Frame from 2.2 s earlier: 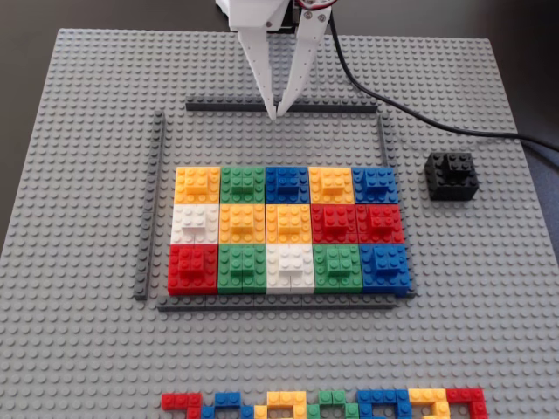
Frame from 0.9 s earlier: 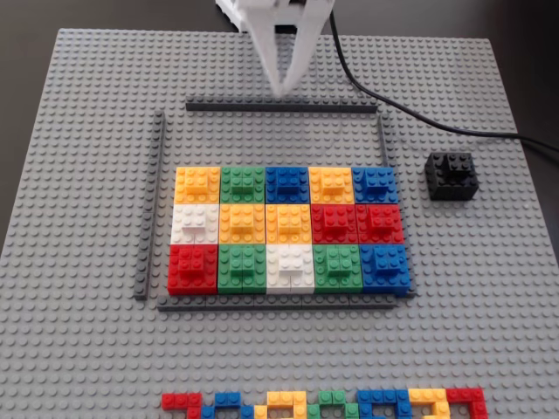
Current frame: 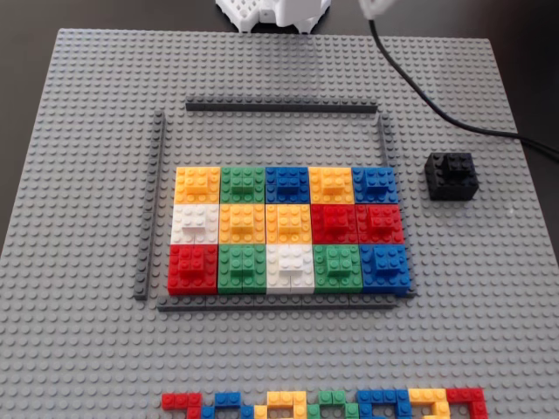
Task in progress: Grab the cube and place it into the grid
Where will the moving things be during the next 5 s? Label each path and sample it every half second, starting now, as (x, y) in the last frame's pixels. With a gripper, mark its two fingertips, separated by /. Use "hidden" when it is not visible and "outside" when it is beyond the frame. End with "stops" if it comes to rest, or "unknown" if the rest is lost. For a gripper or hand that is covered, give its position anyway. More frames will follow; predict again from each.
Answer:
black lego cube: (452, 176) (452, 176) (452, 176) (452, 176) (452, 177) (453, 177) (453, 174) (447, 140) (432, 98) (402, 115) (372, 131)
white robot gripper: (369, 17)/(375, 15) (455, 55)/(463, 51) (451, 97)/(479, 95) (448, 139)/(495, 139) (445, 165)/(500, 166) (445, 167)/(487, 168) (445, 165)/(475, 165) (437, 129)/(469, 128) (420, 85)/(453, 81) (390, 102)/(421, 100) (360, 120)/(390, 118)

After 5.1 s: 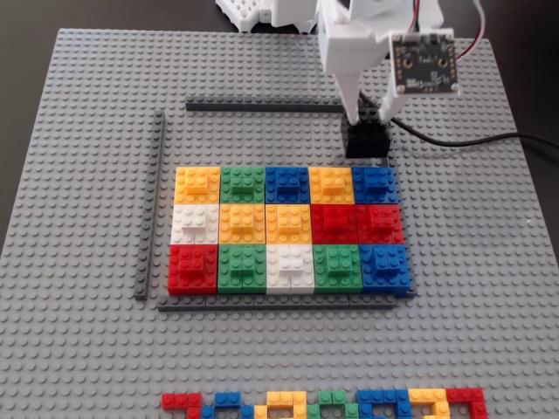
black lego cube: (366, 134) (362, 147) (362, 152) (364, 153) stops
white robot gripper: (354, 123)/(383, 121) (349, 135)/(379, 134) (351, 146)/(381, 145) (352, 148)/(382, 147) (354, 150)/(383, 148) (357, 151)/(391, 150) (358, 154)/(402, 153) (356, 156)/(410, 154) (351, 150)/(413, 149) (347, 145)/(417, 144) (353, 134)/(423, 133)

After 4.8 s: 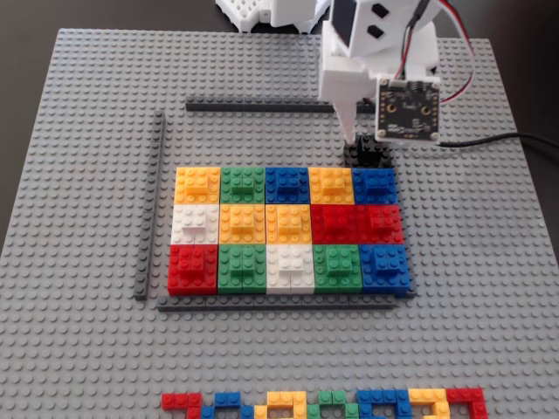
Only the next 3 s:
white robot gripper: (350, 143)/(420, 141) (357, 120)/(427, 120) (346, 54)/(354, 51) (298, 44)/(305, 41) (280, 70)/(287, 68) (272, 110)/(279, 107) (268, 120)/(275, 117)

